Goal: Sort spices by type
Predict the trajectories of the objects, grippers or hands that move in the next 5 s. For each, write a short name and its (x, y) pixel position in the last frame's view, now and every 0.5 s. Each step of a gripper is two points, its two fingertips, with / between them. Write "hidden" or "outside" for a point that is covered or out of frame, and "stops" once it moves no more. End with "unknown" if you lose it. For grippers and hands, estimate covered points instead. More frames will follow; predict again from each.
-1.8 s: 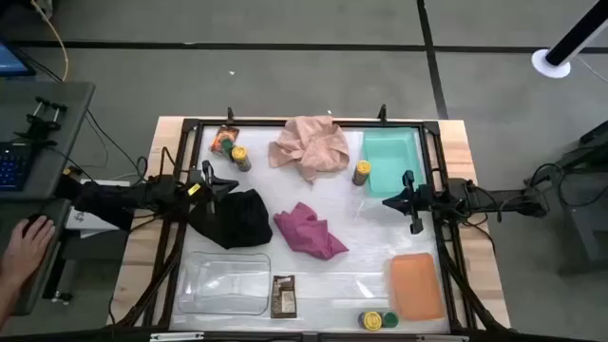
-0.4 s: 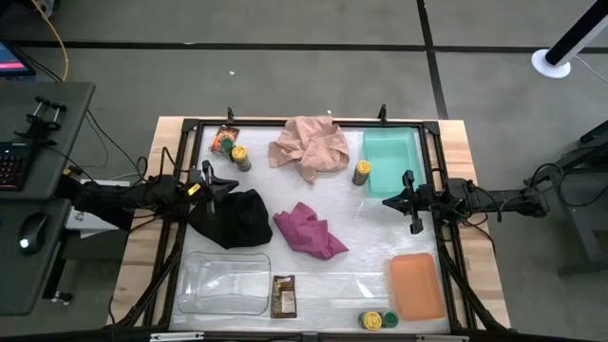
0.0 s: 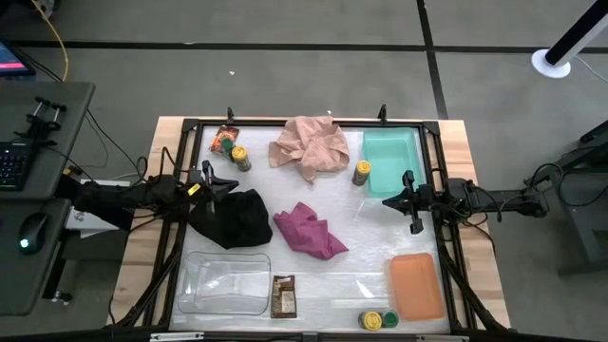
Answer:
robot's left gripper: (239, 183)/(239, 183) (239, 183)/(239, 183) (239, 183)/(239, 183) (239, 183)/(239, 183) (239, 183)/(239, 183) (239, 183)/(239, 183) (219, 155)/(219, 155) (218, 141)/(218, 141) (238, 149)/(241, 158) (239, 143)/(237, 161) (241, 145)/(238, 162)

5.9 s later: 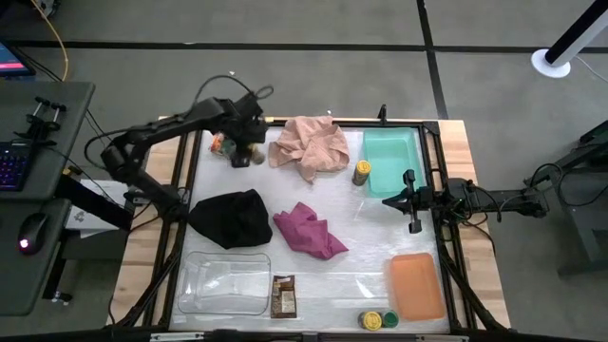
yellow-lid spice jar: (254, 154) (234, 213) (199, 276) hidden hidden (199, 271) stops
yellow-lid spice jar: (361, 173) (361, 173) (361, 173) (361, 173) (361, 173) (361, 173) (361, 173) (361, 173) (362, 172) (348, 160) (286, 195)
robot's left gripper: (253, 144)/(252, 155) (227, 218)/(222, 232) (200, 258)/(199, 272) (201, 261)/(201, 277) (206, 260)/(204, 282) (289, 178)/(290, 200) (357, 156)/(360, 175) (357, 160)/(363, 177) (362, 165)/(367, 178) (362, 153)/(363, 162) (288, 188)/(288, 198)

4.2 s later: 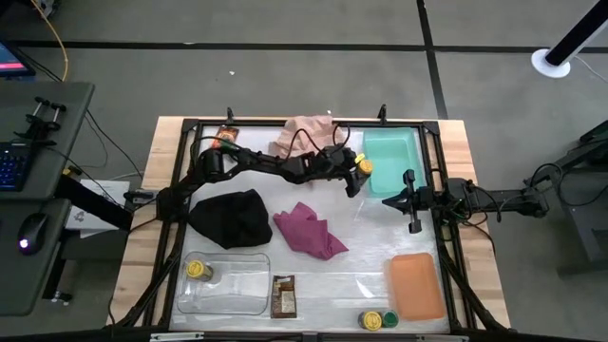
yellow-lid spice jar: (363, 172) (338, 152) (252, 224) (238, 256) (231, 272) (229, 271) (227, 270) (224, 269) (223, 269) (219, 269) (216, 270)
robot's left gripper: (365, 165)/(368, 172) (343, 147)/(344, 157) (257, 214)/(257, 224) (227, 273)/(222, 283) (232, 266)/(229, 277) (234, 260)/(227, 277) (234, 263)/(225, 282) (256, 250)/(255, 252) (246, 267)/(246, 267) (232, 268)/(232, 268) (232, 269)/(232, 269)

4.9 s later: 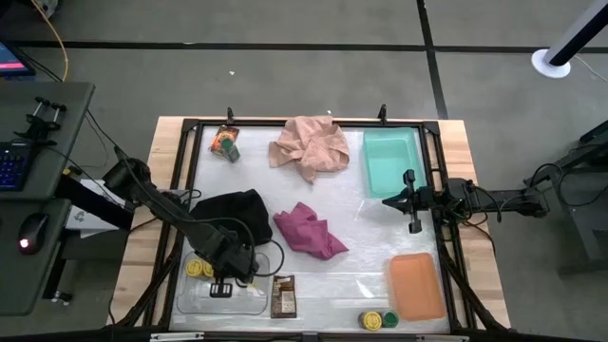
yellow-lid spice jar: (370, 320) (370, 320) (370, 320) (370, 320) (370, 320) (370, 320) (370, 320) (370, 320) (367, 318) (363, 314) (358, 311)
robot's left gripper: (228, 271)/(228, 271) (274, 219)/(274, 219) (299, 214)/(299, 214) (315, 198)/(315, 198) (271, 164)/(271, 164) (272, 178)/(272, 178) (265, 197)/(265, 197) stops
robot's right gripper: (382, 202)/(382, 202) (382, 202)/(382, 202) (382, 202)/(382, 202) (382, 199)/(382, 199) (391, 199)/(391, 199) (380, 190)/(380, 190) (347, 266)/(347, 266) (374, 323)/(374, 323) (375, 323)/(375, 323) (375, 328)/(375, 328) (359, 309)/(359, 309)

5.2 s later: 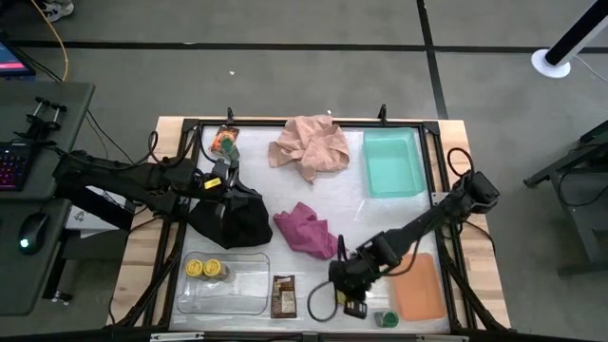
yellow-lid spice jar: (346, 295) (312, 258) (311, 258) (311, 258) (311, 258) (310, 258) (297, 260) (245, 275) (231, 274) (232, 271) (234, 270)
robot's left gripper: (263, 198)/(263, 198) (264, 194)/(264, 194) (289, 204)/(288, 211) (318, 239)/(312, 263) (318, 242)/(316, 265) (315, 242)/(314, 263) (316, 238)/(315, 251) (249, 259)/(245, 274) (241, 260)/(240, 274) (237, 258)/(237, 277) (241, 255)/(239, 278)
robot's right gripper: (347, 296)/(347, 296) (313, 264)/(313, 264) (341, 245)/(341, 245) (374, 235)/(374, 235) (374, 232)/(374, 232) (375, 230)/(375, 230) (374, 227)/(374, 227) (370, 216)/(370, 216) (368, 210)/(368, 210) stops

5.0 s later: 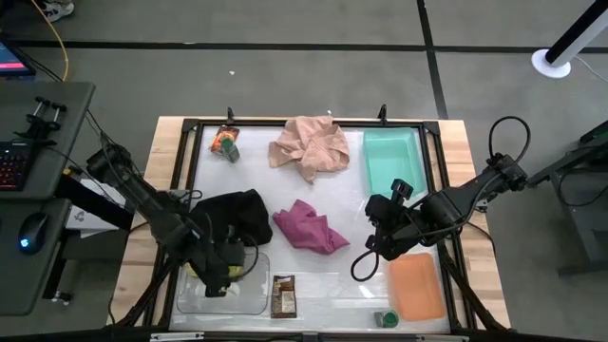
brown spice packet: (283, 296) (283, 296) (283, 296) (283, 296) (285, 293) (318, 241) (363, 178) (388, 159) (381, 174) stops
robot's left gripper: (241, 255)/(239, 278) (292, 240)/(287, 263) (298, 270)/(296, 290) (286, 267)/(287, 286) (284, 274)/(284, 284) (306, 242)/(306, 242) (352, 161)/(352, 161) (382, 143)/(382, 143) (377, 142)/(380, 152) (298, 79)/(305, 90) (229, 119)/(240, 122)
robot's right gripper: (368, 211)/(368, 211) (371, 218)/(371, 218) (373, 221)/(373, 221) (372, 220)/(372, 220) (372, 219)/(372, 219) (378, 210)/(378, 210) (391, 155)/(391, 155) (394, 137)/(394, 137) (400, 128)/(400, 128) (394, 121)/(394, 121) (389, 120)/(389, 120)

